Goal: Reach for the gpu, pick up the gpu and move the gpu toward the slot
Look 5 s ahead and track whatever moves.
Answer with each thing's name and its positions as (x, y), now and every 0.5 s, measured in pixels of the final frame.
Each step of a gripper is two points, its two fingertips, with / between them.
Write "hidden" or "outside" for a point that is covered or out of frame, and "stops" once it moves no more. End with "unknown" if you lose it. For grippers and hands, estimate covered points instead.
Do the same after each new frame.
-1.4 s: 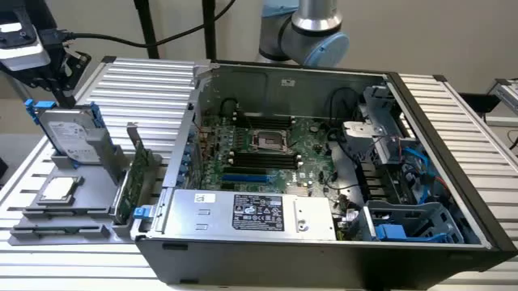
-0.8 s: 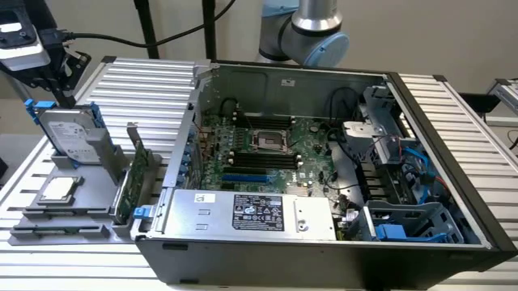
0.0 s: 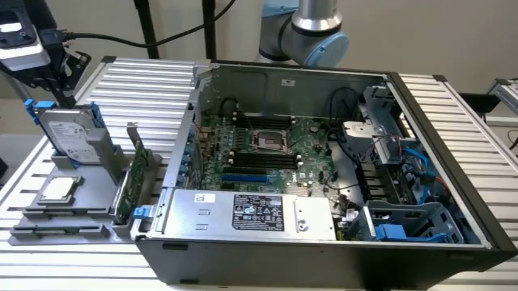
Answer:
black two-finger gripper: (66, 107)/(71, 107) (72, 112)/(77, 111) (78, 116)/(83, 115) (83, 121)/(89, 120) (88, 127)/(94, 126) (93, 136)/(99, 135) (100, 144)/(106, 144) (106, 149)/(112, 148) stops

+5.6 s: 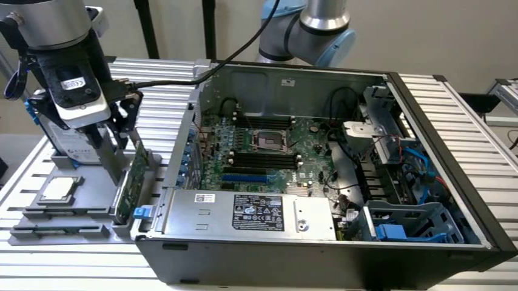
black two-finger gripper: (96, 148)/(123, 148) (98, 152)/(126, 152) (100, 156)/(128, 156) (102, 160)/(129, 160) (103, 164)/(131, 164) (104, 167)/(131, 168) (106, 170)/(132, 171) (107, 174)/(133, 175) (109, 177)/(134, 177) (112, 179)/(134, 179) (114, 181)/(134, 181)

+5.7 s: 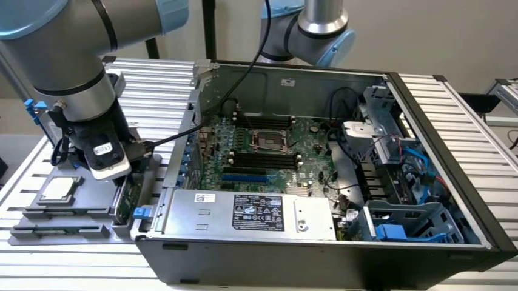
green graphics card: (132, 183) (132, 183) (130, 181) (126, 177) (122, 170) (118, 163) (114, 156) (113, 148) (115, 139) (121, 130) (133, 120)
black two-finger gripper: (117, 184)/(134, 184) (121, 185)/(131, 185) (120, 182)/(130, 182) (117, 178)/(127, 178) (114, 169)/(124, 169) (110, 160)/(120, 160) (106, 151)/(117, 151) (104, 139)/(116, 139) (106, 128)/(119, 128) (112, 118)/(126, 118) (124, 107)/(139, 107)

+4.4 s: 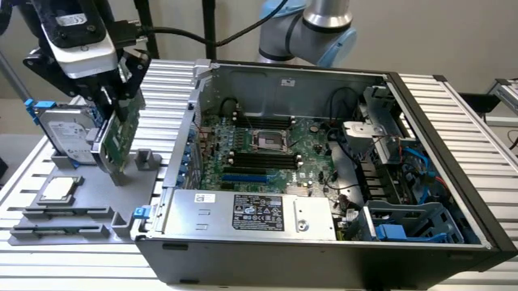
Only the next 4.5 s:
green graphics card: (118, 132) (131, 122) (145, 116) (163, 115) (180, 113) (197, 112) (215, 110) (231, 109) (248, 109) (264, 108)
black two-finger gripper: (109, 120)/(123, 120) (121, 109)/(136, 109) (136, 102)/(151, 102) (154, 101)/(170, 101) (172, 100)/(188, 100) (190, 99)/(206, 99) (208, 98)/(225, 98) (225, 98)/(241, 98) (240, 98)/(257, 99) (257, 98)/(273, 99)

